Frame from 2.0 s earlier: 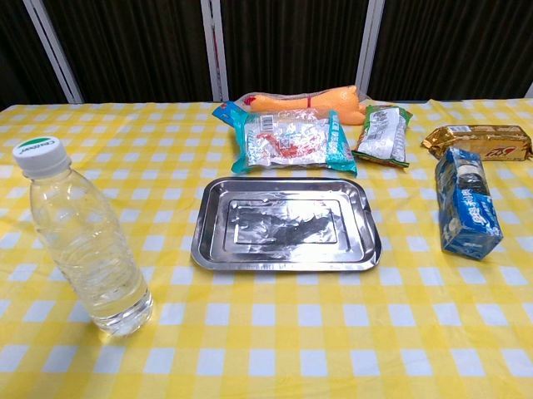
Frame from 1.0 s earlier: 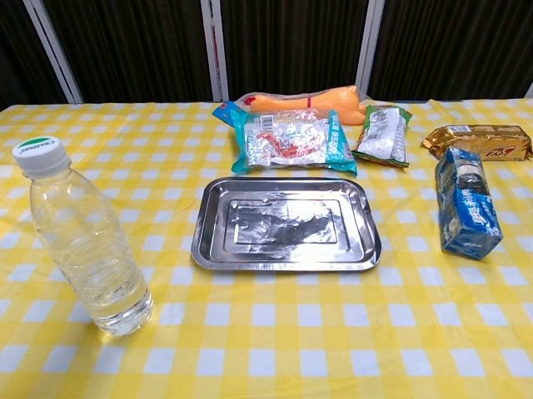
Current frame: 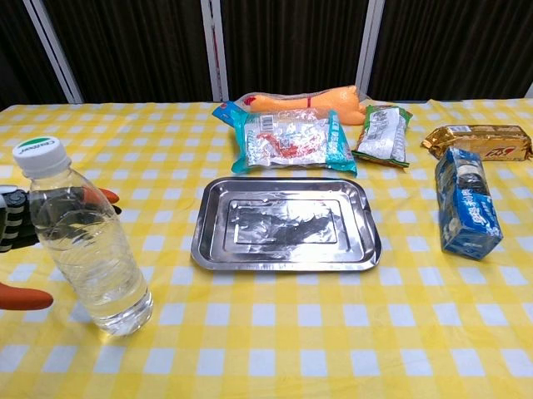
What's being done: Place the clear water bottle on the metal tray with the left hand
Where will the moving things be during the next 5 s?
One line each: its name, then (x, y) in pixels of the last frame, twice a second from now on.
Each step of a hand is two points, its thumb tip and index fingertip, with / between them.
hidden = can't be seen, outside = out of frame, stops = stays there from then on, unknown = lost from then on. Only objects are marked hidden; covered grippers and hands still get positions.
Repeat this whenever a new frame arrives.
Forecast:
clear water bottle with white cap: (85, 241) (81, 235) (83, 195) (103, 115) (174, 49) (176, 32) (140, 90) (178, 60) (192, 17) (138, 76) (108, 87)
left robot hand with orange fingertips: (51, 300)/(117, 199) (85, 283)/(132, 215) (99, 224)/(126, 189) (120, 138)/(138, 110) outside outside (159, 100)/(171, 81) (186, 37)/(198, 20) outside (146, 96)/(157, 78) (127, 97)/(141, 78)

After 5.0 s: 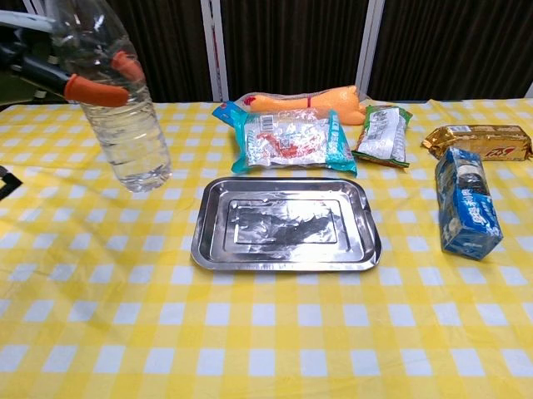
clear water bottle with white cap: (108, 87) (3, 126) (10, 115) (146, 94) (47, 90) (20, 86) (110, 84) (191, 107) (244, 134) (261, 150) (262, 160)
left robot hand with orange fingertips: (127, 97)/(141, 78) outside outside (195, 93)/(205, 73) (39, 64)/(51, 42) (16, 69)/(32, 53) (127, 93)/(135, 76) (212, 123)/(213, 106) (265, 152)/(262, 134) (281, 168)/(278, 149) (282, 178)/(279, 154)

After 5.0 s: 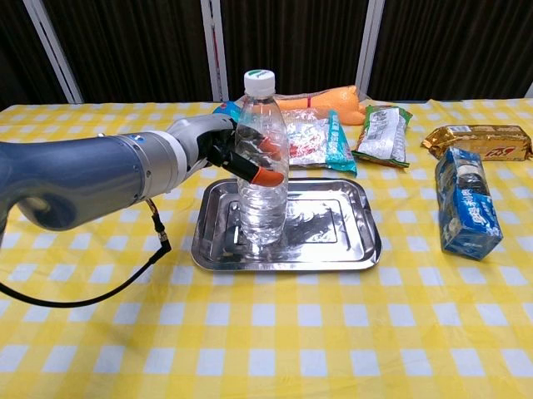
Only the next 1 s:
left robot hand with orange fingertips: (282, 178)/(279, 154) (278, 190)/(266, 130) (127, 187)/(141, 109)

